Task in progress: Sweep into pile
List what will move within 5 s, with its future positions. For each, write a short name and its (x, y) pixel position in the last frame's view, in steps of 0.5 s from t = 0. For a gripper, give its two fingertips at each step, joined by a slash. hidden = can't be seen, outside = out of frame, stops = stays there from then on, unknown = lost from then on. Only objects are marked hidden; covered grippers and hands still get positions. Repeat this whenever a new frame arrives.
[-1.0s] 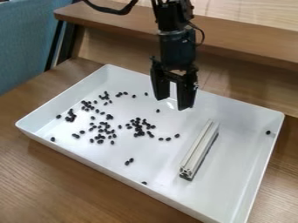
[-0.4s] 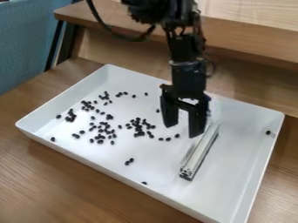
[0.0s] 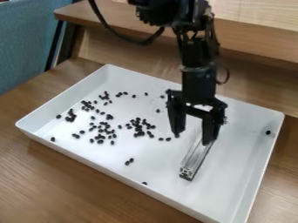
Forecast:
silver aluminum extrusion bar: (200, 149) (200, 149) (198, 148) (190, 145) (170, 133) (148, 126) (125, 122) (106, 118) (102, 111) (101, 106) (102, 105)
black beans: (110, 121) (110, 121) (110, 121) (110, 121) (109, 121) (106, 118) (99, 115) (91, 111) (88, 109) stops
black robot gripper: (178, 134)/(208, 144) (183, 144)/(215, 154) (189, 150)/(206, 158) (182, 146)/(198, 155) (161, 134)/(176, 143) (139, 127)/(153, 136) (116, 123)/(130, 132) (99, 117)/(110, 127) (96, 110)/(106, 120) (95, 105)/(106, 114) (96, 104)/(107, 114)

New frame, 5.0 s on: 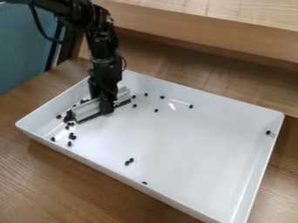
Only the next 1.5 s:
silver aluminum extrusion bar: (102, 105) (105, 113) (105, 116) (106, 118)
black robot gripper: (96, 104)/(107, 114) (94, 109)/(113, 123) (99, 100)/(118, 112) (104, 90)/(123, 100)

